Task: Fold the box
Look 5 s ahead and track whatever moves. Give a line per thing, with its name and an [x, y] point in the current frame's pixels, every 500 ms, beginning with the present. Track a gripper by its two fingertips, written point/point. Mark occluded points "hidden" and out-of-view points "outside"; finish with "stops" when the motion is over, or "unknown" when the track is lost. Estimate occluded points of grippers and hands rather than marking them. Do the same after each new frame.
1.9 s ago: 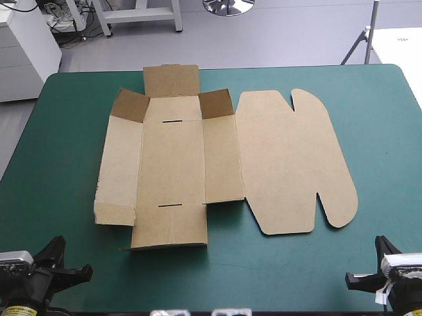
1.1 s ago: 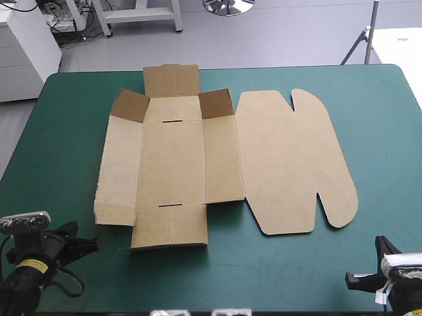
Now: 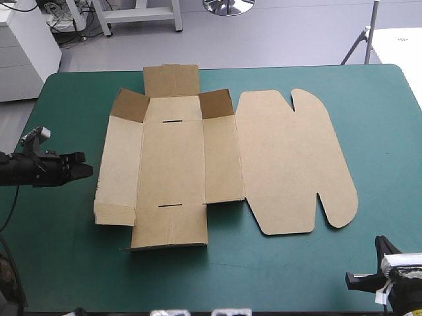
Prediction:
brown cardboard box: [223, 159] [223, 159] [223, 159] [223, 159] [224, 159] [217, 164] [204, 174] [214, 177] [212, 185] [217, 195] [230, 200]
left gripper: [93, 171]/[84, 158] [103, 174]/[95, 181] [116, 177]/[101, 191] [124, 179]/[109, 192] [115, 173]/[112, 176] [112, 165]/[110, 167] [129, 130]/[124, 130] [166, 91]/[165, 99] [169, 85]/[172, 98] [169, 115]/[176, 124] [182, 132]/[194, 138]
right gripper: [347, 279]/[379, 237] [347, 279]/[379, 237] [347, 279]/[379, 237] [347, 279]/[379, 237] [347, 279]/[379, 237] [345, 279]/[376, 237] [334, 270]/[358, 231] [324, 239]/[340, 212] [319, 224]/[331, 203] stops

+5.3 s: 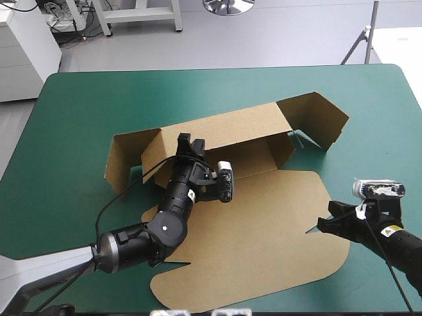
brown cardboard box: [233, 201] [239, 203] [237, 203] [237, 203] [237, 203] [241, 205] [243, 207] [239, 207] [234, 209] stops
left gripper: [185, 134]/[199, 140] [183, 133]/[205, 141] [177, 129]/[200, 138] [177, 129]/[200, 138] [179, 130]/[201, 138] [187, 139]/[207, 145] [191, 145]/[210, 150] [184, 142]/[202, 147] [175, 133]/[193, 141] stops
right gripper: [318, 223]/[330, 203] [316, 220]/[327, 205] [316, 210]/[327, 197] [317, 145]/[326, 138] [317, 89]/[325, 88] [317, 83]/[327, 82] [313, 89]/[322, 91] [306, 102]/[315, 109] [304, 114]/[311, 123] [299, 117]/[302, 126] [292, 127]/[296, 136]

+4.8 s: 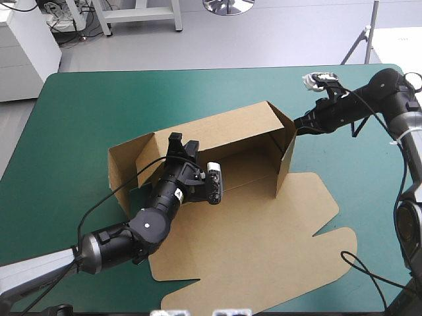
brown cardboard box: [233, 210] [233, 210] [233, 210] [233, 210] [232, 211] [232, 211] [237, 208] [243, 205] [249, 200] [249, 194] [246, 186]
left gripper: [176, 134]/[194, 142] [176, 134]/[194, 142] [176, 134]/[194, 142] [176, 134]/[194, 142] [176, 134]/[194, 142] [177, 134]/[194, 142] [181, 136]/[199, 143] [187, 140]/[206, 144] [193, 143]/[211, 145] [193, 143]/[208, 144] [196, 150]/[210, 148]
right gripper: [293, 122]/[296, 132] [291, 134]/[295, 143] [285, 145]/[290, 153] [277, 154]/[283, 160] [272, 153]/[281, 160] [267, 152]/[280, 159] [269, 148]/[280, 150] [272, 144]/[280, 138] [274, 140]/[280, 128] [275, 136]/[281, 125] [275, 131]/[283, 122]

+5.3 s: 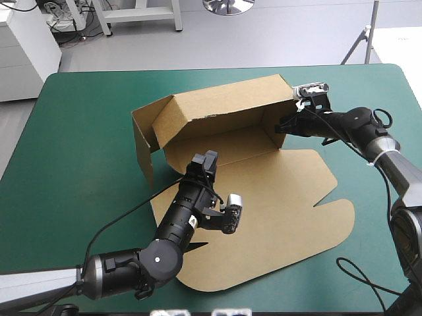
brown cardboard box: [243, 181] [242, 184] [241, 187] [240, 190] [242, 195] [255, 212] [259, 224] [251, 215] [238, 200] [235, 197] [235, 194]
left gripper: [199, 155]/[212, 152] [162, 165]/[176, 180] [125, 174]/[140, 208] [94, 180]/[111, 230] [100, 170]/[119, 213] [99, 166]/[114, 202] [103, 160]/[112, 196] stops
right gripper: [275, 129]/[284, 120] [275, 130]/[284, 122] [275, 131]/[284, 123] [274, 132]/[284, 124] [278, 134]/[289, 126] [291, 145]/[307, 137] [294, 151]/[311, 145] [282, 137]/[297, 137] [271, 120]/[283, 124] [268, 117]/[279, 121] [268, 117]/[277, 124]

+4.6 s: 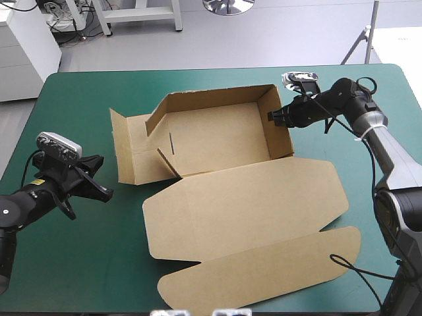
brown cardboard box: [235, 197] [235, 193] [234, 190] [233, 188] [235, 187] [239, 185] [240, 177] [237, 162] [235, 147] [237, 151] [242, 168]
left gripper: [102, 158]/[111, 194] [103, 159]/[112, 195] [104, 160]/[113, 196] [105, 160]/[113, 196] [106, 160]/[114, 196] [107, 159]/[114, 195] [105, 158]/[112, 192] [99, 159]/[104, 185] [93, 159]/[96, 178] [102, 147]/[105, 162] [119, 126]/[123, 140]
right gripper: [268, 117]/[279, 121] [267, 117]/[277, 124] [267, 118]/[275, 128] [265, 121]/[272, 133] [263, 122]/[272, 133] [266, 118]/[277, 126] [273, 111]/[284, 114] [286, 100]/[295, 96] [300, 90]/[305, 78] [297, 96]/[301, 82] [283, 111]/[288, 99]

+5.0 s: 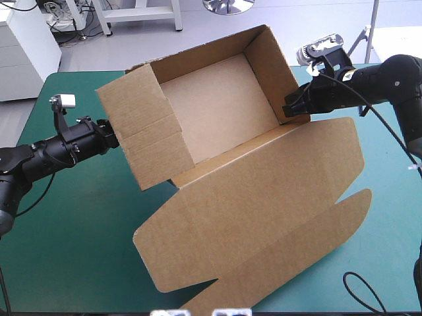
brown cardboard box: [242, 168] [235, 170] [235, 172] [233, 171] [234, 174] [238, 176] [244, 180] [251, 183] [243, 182] [238, 181] [239, 178]
left gripper: [119, 126]/[123, 140] [129, 132]/[130, 142] [137, 137]/[137, 146] [148, 125]/[146, 131] [150, 119]/[151, 124] [154, 124]/[157, 130] [160, 137]/[163, 145] [168, 149]/[172, 157] [177, 146]/[181, 157] [177, 143]/[181, 155] [177, 138]/[183, 149]
right gripper: [284, 111]/[288, 99] [261, 116]/[272, 108] [257, 118]/[269, 109] [258, 117]/[270, 109] [258, 119]/[269, 110] [258, 120]/[270, 111] [259, 122]/[271, 112] [260, 124]/[273, 114] [259, 122]/[272, 113] [251, 127]/[265, 116] [252, 125]/[266, 114]

